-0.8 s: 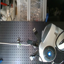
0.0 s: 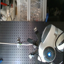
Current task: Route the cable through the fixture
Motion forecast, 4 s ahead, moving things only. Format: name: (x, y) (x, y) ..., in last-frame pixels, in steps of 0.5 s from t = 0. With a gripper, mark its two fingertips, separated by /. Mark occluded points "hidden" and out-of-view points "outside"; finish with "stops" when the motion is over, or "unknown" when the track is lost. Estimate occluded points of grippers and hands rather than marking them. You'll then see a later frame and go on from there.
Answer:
white cable: (32, 44) (32, 44) (32, 44) (32, 43) (32, 42) (32, 42) (32, 42) (32, 42) (31, 41)
robot's right gripper: (40, 43)/(41, 43) (40, 44)/(40, 44) (39, 45)/(40, 44) (38, 44)/(38, 43) (37, 42)/(37, 42) (34, 41)/(35, 41) (33, 41)/(34, 40) (35, 41)/(36, 40) (32, 39)/(33, 39)

